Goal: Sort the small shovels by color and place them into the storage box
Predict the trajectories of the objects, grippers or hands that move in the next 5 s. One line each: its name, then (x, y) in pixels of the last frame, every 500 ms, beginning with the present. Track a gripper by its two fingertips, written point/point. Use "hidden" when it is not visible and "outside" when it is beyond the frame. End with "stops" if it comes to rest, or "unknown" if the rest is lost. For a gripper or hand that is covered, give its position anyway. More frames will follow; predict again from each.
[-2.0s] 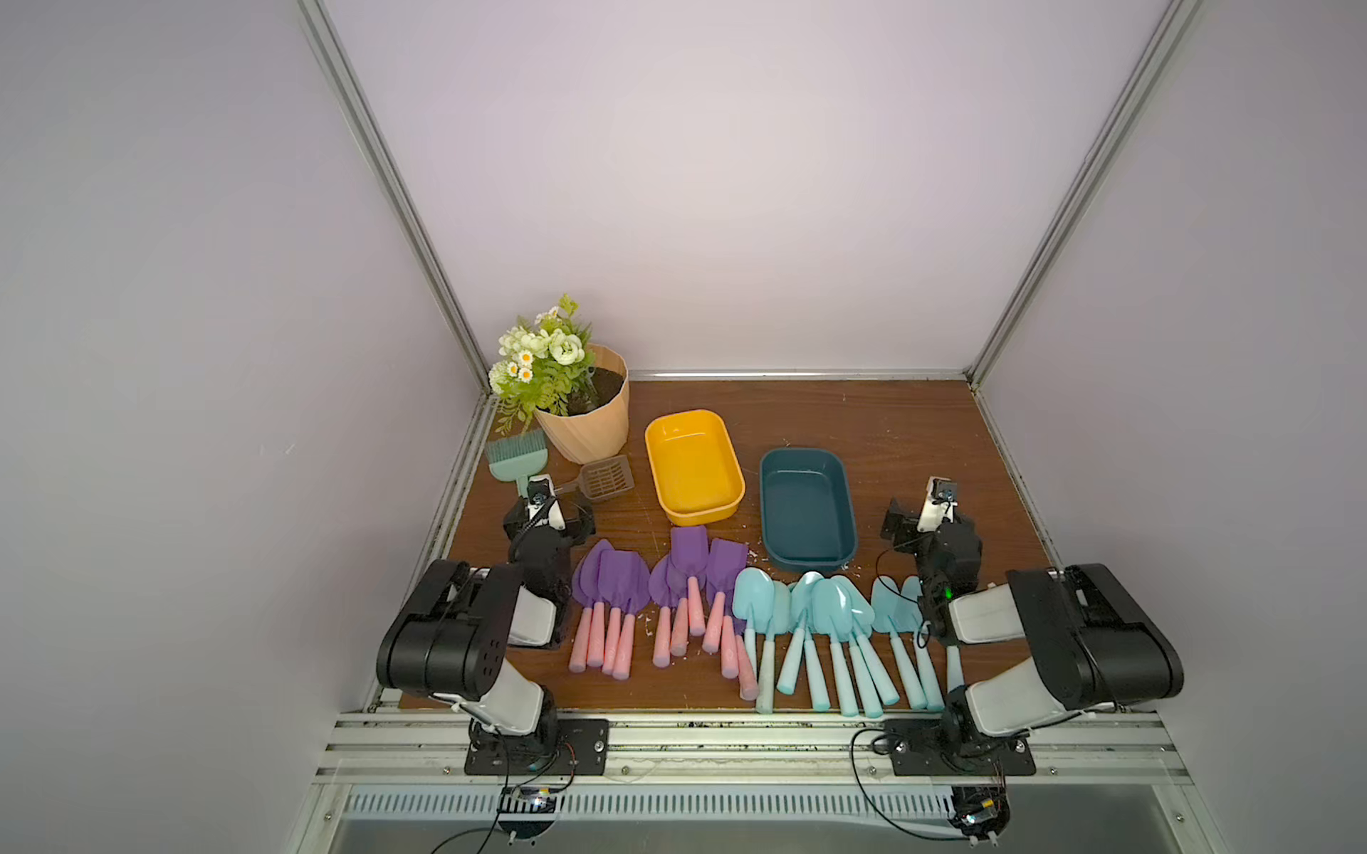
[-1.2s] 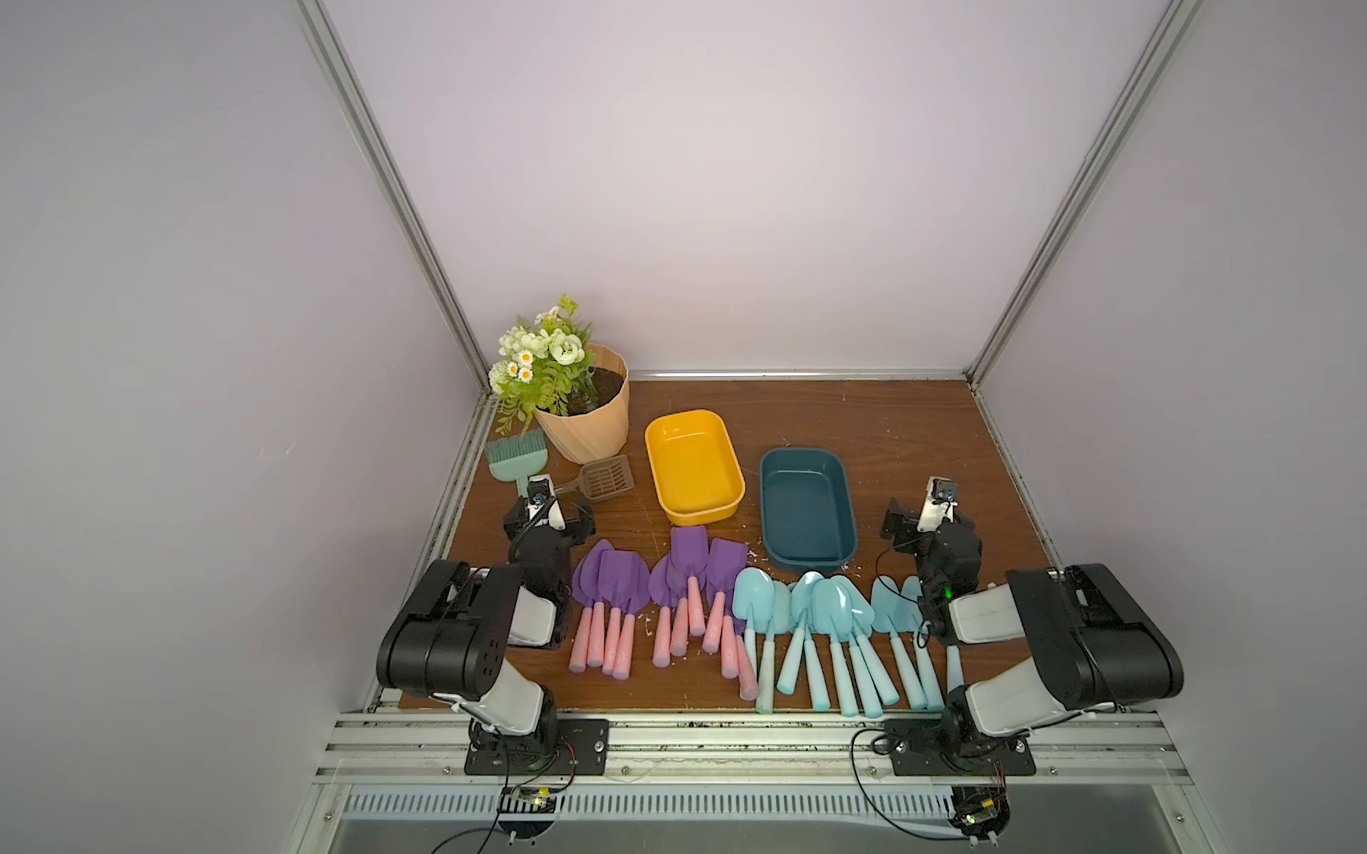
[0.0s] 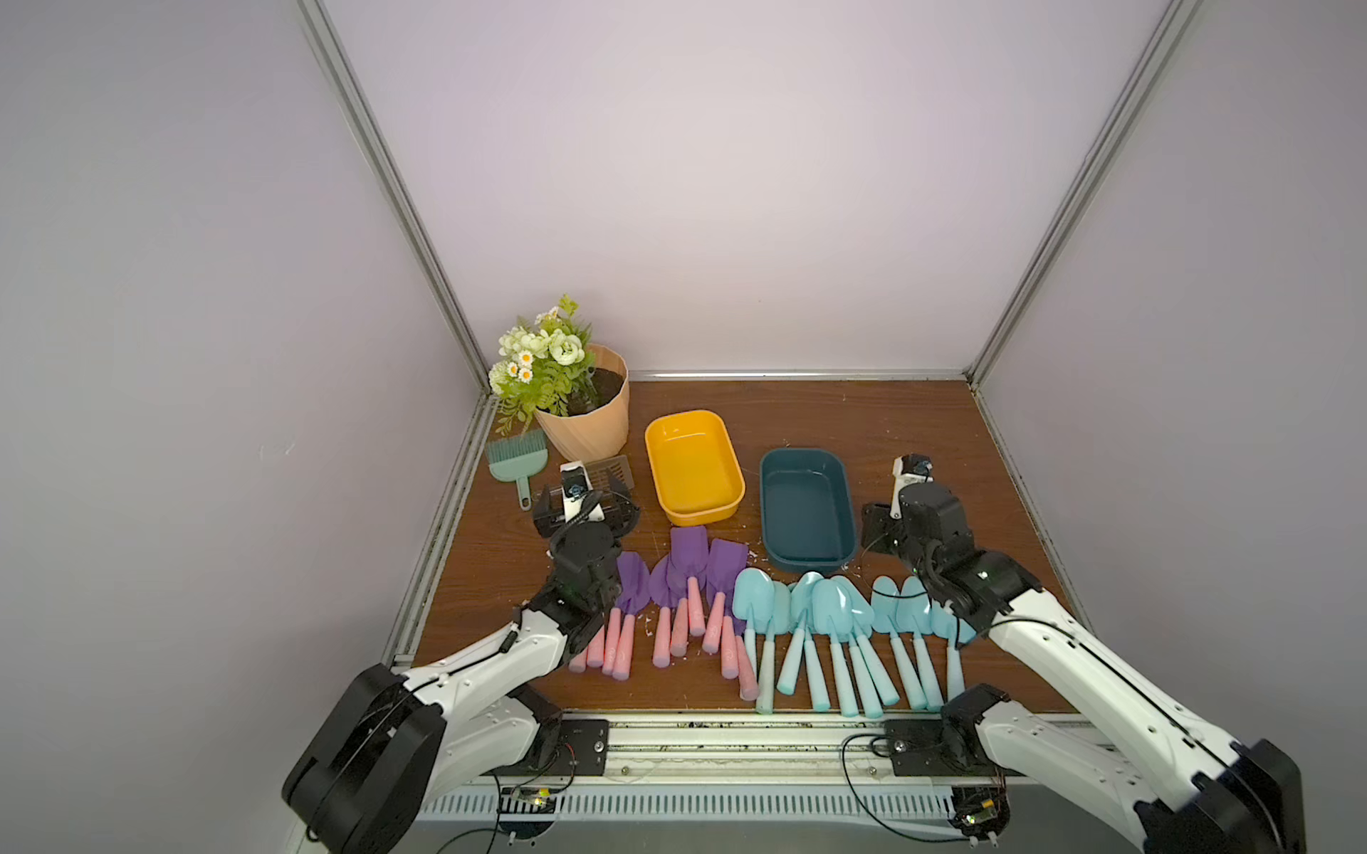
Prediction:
light blue shovel: (833, 632) (833, 632) (833, 632) (833, 632) (833, 632) (837, 632) (869, 583) (849, 520) (808, 507) stops
robot's left gripper: (550, 488)/(607, 473) (651, 511)/(706, 507) (670, 516)/(724, 511) (675, 523)/(728, 517) (674, 525)/(727, 519) (672, 526)/(725, 521) (661, 518)/(716, 512) (655, 523)/(709, 522) (636, 540)/(690, 538) (634, 597)/(686, 598) (648, 592)/(700, 592)
robot's right gripper: (865, 507)/(887, 511) (833, 647)/(848, 645) (834, 657)/(853, 655) (831, 661)/(851, 660) (831, 670)/(849, 669) (837, 671)/(849, 670) (868, 619)/(882, 622) (828, 527)/(840, 529) (784, 513)/(795, 512) stops

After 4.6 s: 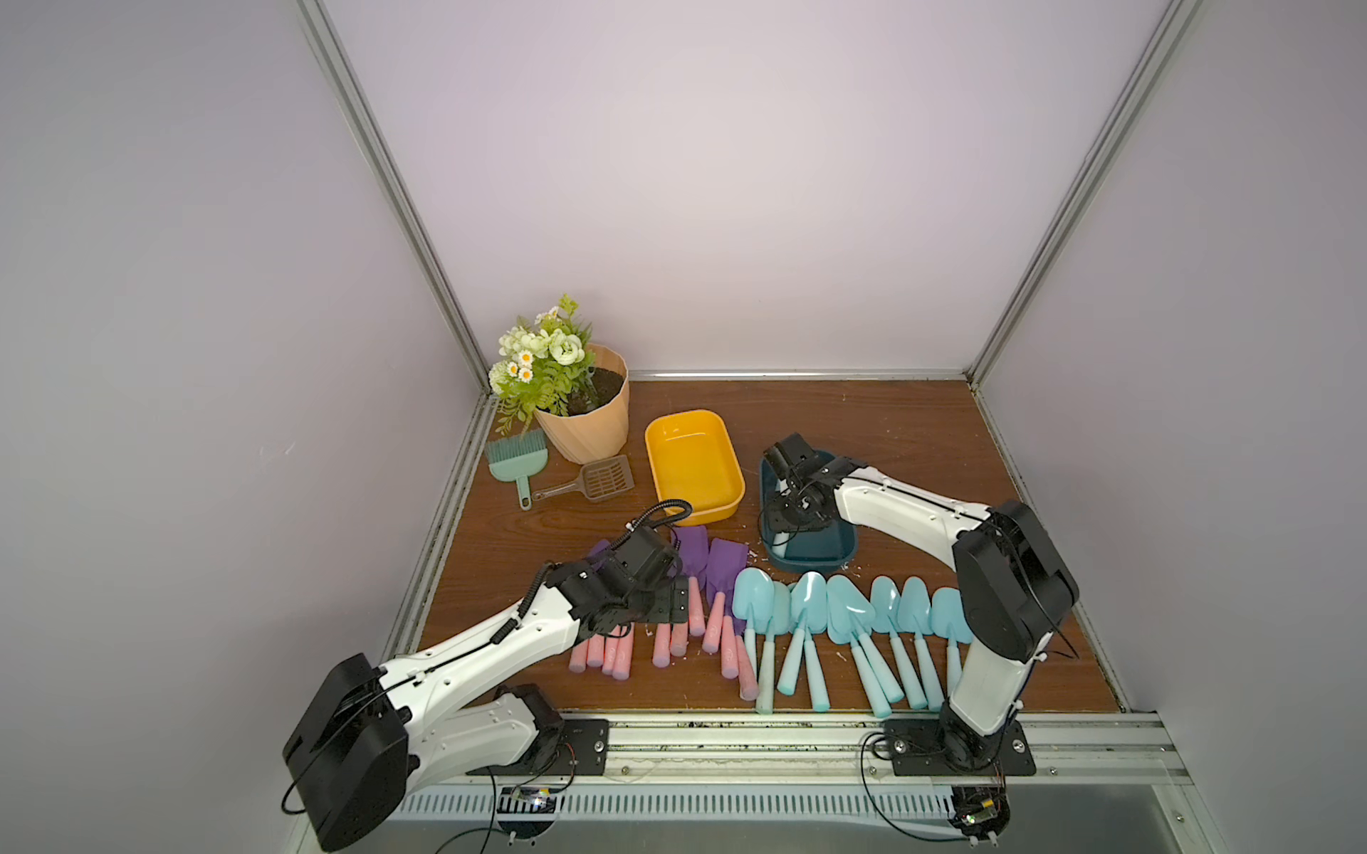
purple square shovel with pink handle: (690, 570) (690, 570) (690, 570) (698, 562) (699, 539) (700, 428) (698, 438) (708, 452) (710, 464) stops
robot's left gripper: (634, 598)/(687, 597) (656, 589)/(706, 590) (684, 601)/(722, 603) (698, 597)/(715, 598) (691, 594)/(703, 594) (698, 464)/(710, 463) (705, 472)/(715, 469) (715, 494)/(725, 491) (719, 499)/(735, 494) (704, 466)/(731, 460) (700, 498)/(728, 492)
robot's right gripper: (774, 519)/(796, 518) (782, 513)/(804, 512) (798, 531)/(820, 530) (805, 529)/(827, 528) (805, 529)/(827, 528) (810, 533)/(832, 532) (823, 530)/(847, 531) (830, 541)/(854, 543) (824, 553)/(849, 554) (840, 612)/(864, 613) (857, 645)/(878, 646)

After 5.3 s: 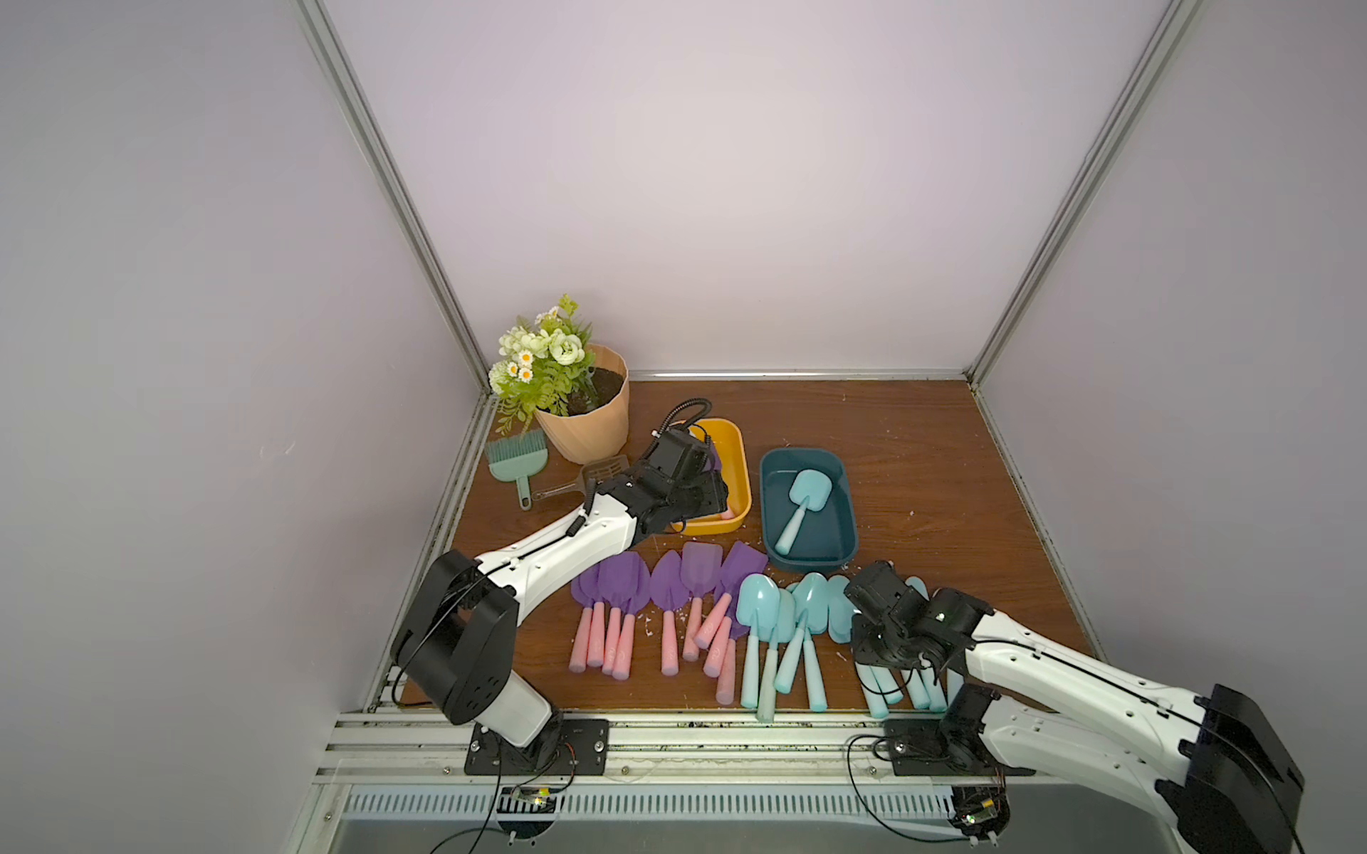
light blue shovel: (859, 628) (869, 620) (882, 603) (851, 536) (818, 492) (806, 498) stops
purple pointed shovel with pink handle: (669, 604) (669, 604) (669, 604) (669, 604) (669, 604) (669, 604) (669, 604) (669, 604) (669, 604) (669, 606) (667, 529)
robot's left gripper: (702, 498)/(729, 492) (701, 498)/(729, 491) (701, 498)/(729, 491) (700, 500)/(729, 493) (689, 489)/(718, 483) (691, 489)/(719, 481) (680, 522)/(710, 519) (659, 594)/(690, 594) (661, 627)/(691, 627) (670, 637)/(680, 637) (652, 599)/(664, 598)
robot's right gripper: (859, 647)/(878, 649) (858, 646)/(869, 648) (871, 628)/(881, 631) (864, 559)/(874, 562) (809, 489)/(817, 490) (810, 513)/(818, 514) (809, 501)/(828, 503) (802, 488)/(821, 489) (803, 494)/(822, 496) stops

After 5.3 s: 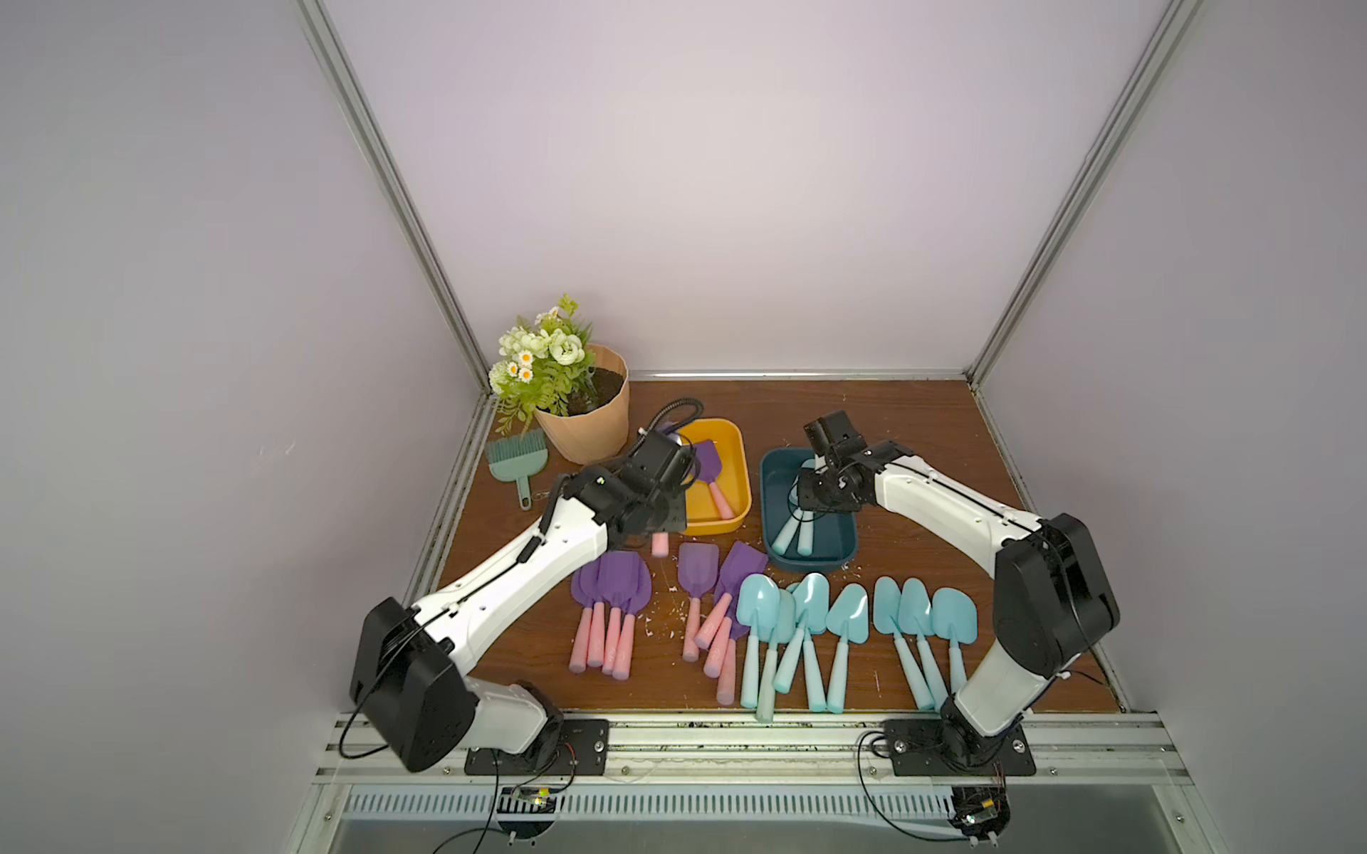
light blue shovel: (846, 636) (846, 636) (846, 636) (846, 636) (846, 636) (846, 636) (852, 632) (868, 622) (864, 569) (827, 480) (815, 496)
purple pointed shovel with pink handle: (666, 483) (695, 453) (702, 465) stops
robot's left gripper: (659, 512)/(670, 511) (695, 486)/(705, 484) (702, 488)/(711, 486) (697, 494)/(714, 489) (699, 476)/(724, 470) (695, 483)/(720, 477) (692, 489)/(718, 483) (692, 488)/(718, 482) (691, 490)/(716, 484) (676, 497)/(703, 492) (652, 533)/(680, 529)
robot's right gripper: (802, 497)/(822, 499) (810, 497)/(830, 499) (815, 512)/(835, 514) (821, 524)/(841, 526) (822, 575)/(843, 576) (834, 650)/(858, 652) (837, 672)/(856, 674) (858, 663)/(869, 666) (852, 594)/(864, 598) (825, 496)/(835, 496) (816, 515)/(826, 514)

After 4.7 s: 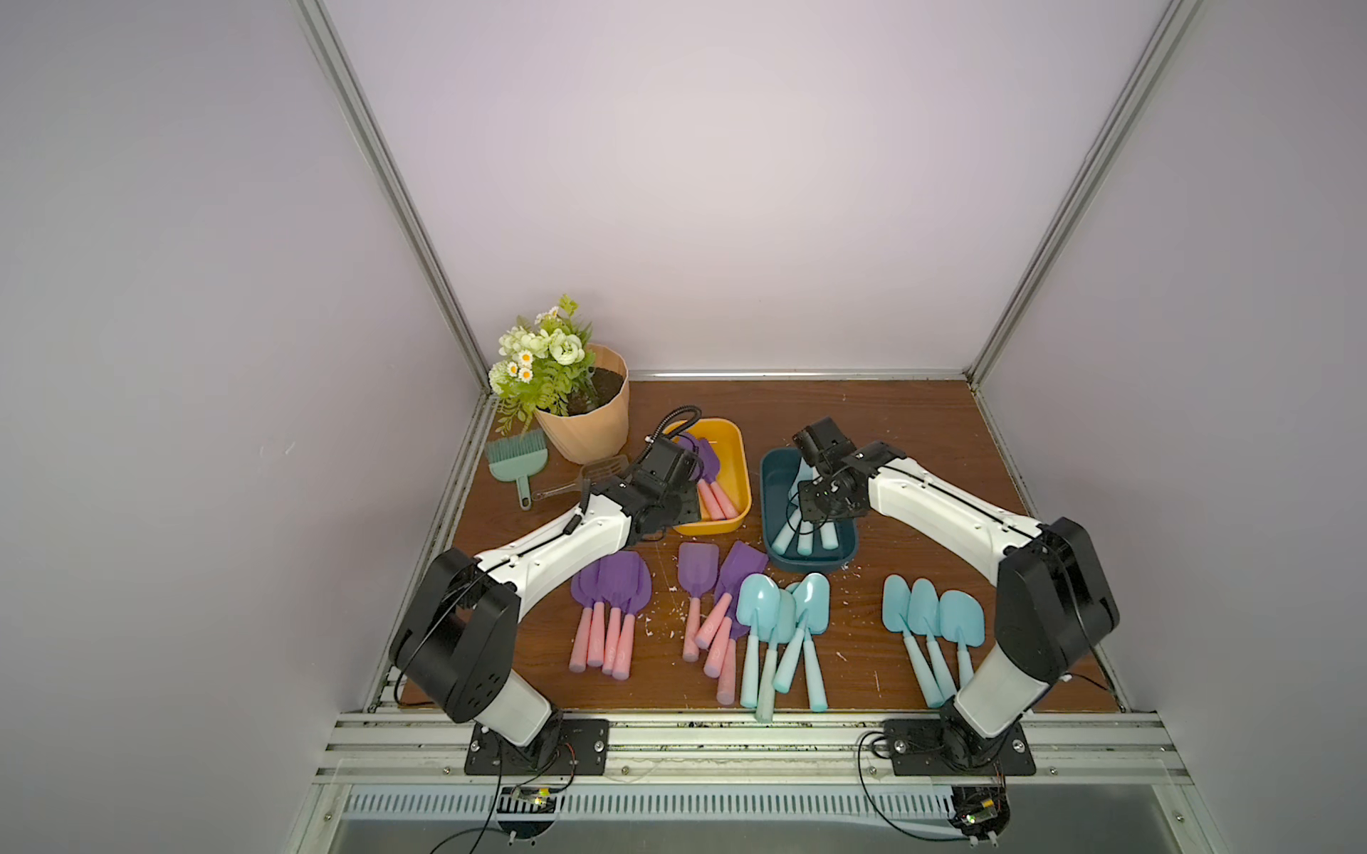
purple square shovel with pink handle: (696, 591) (696, 591) (696, 591) (696, 591) (696, 591) (696, 591) (693, 590) (684, 578) (696, 489) (697, 467) (696, 466)
robot's left gripper: (669, 507)/(696, 503) (646, 540)/(675, 536) (640, 563)/(670, 561) (628, 598)/(660, 596) (653, 595)/(684, 595) (676, 611)/(706, 613) (683, 623)/(695, 624) (667, 622)/(677, 623) (694, 521)/(704, 522) (694, 491)/(703, 490) (696, 494)/(706, 492)
robot's right gripper: (819, 507)/(829, 506) (815, 517)/(825, 516) (814, 520)/(833, 519) (814, 508)/(835, 507) (816, 512)/(837, 512) (822, 518)/(842, 517) (823, 521)/(844, 521) (822, 521)/(843, 521) (821, 511)/(842, 511) (824, 512)/(845, 512) (821, 540)/(841, 539)

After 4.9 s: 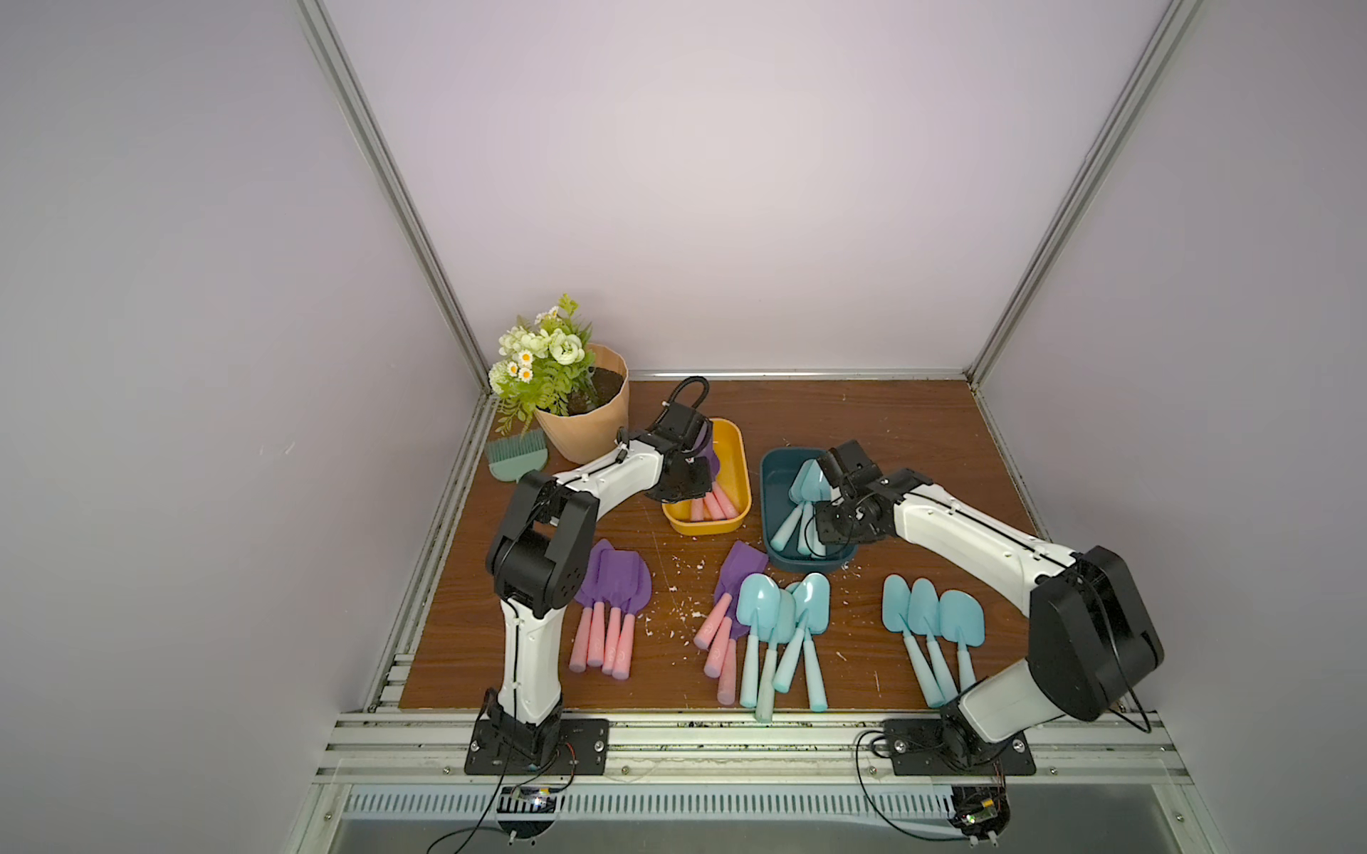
dark teal storage box: (807, 508) (810, 531) (812, 553) (814, 568) (814, 568) (814, 568) (809, 561) (817, 534) (812, 498) (802, 483) (795, 474)
light blue shovel: (801, 502) (804, 524) (807, 547) (810, 562) (810, 562) (810, 562) (808, 556) (815, 531) (811, 493) (801, 475) (792, 465)
light blue shovel: (810, 500) (813, 523) (816, 546) (818, 562) (818, 562) (818, 562) (815, 554) (823, 529) (818, 492) (807, 475) (799, 465)
light blue shovel: (816, 502) (821, 525) (826, 548) (829, 564) (829, 564) (829, 564) (827, 557) (834, 531) (826, 493) (815, 475) (807, 465)
light blue shovel: (754, 628) (747, 642) (740, 657) stops
light blue shovel: (773, 643) (764, 659) (756, 676) (750, 687) stops
light blue shovel: (803, 623) (806, 649) (810, 675) (812, 692) stops
light blue shovel: (810, 636) (810, 663) (811, 689) (812, 707) stops
robot's left gripper: (697, 493)/(706, 491) (690, 502)/(708, 497) (686, 486)/(707, 481) (696, 504)/(719, 502) (722, 526)/(745, 529) (748, 558)/(770, 563) (760, 554)/(781, 559) (778, 526)/(799, 530) (763, 493)/(786, 497) (730, 497)/(754, 501) (715, 513)/(740, 517)
robot's right gripper: (823, 529)/(844, 529) (805, 567)/(826, 564) (796, 620)/(817, 615) (802, 585)/(826, 582) (867, 587)/(893, 595) (855, 576)/(879, 585) (850, 589)/(853, 590) (855, 564)/(858, 565) (851, 518)/(854, 519) (834, 479)/(853, 482) (828, 548)/(852, 550)

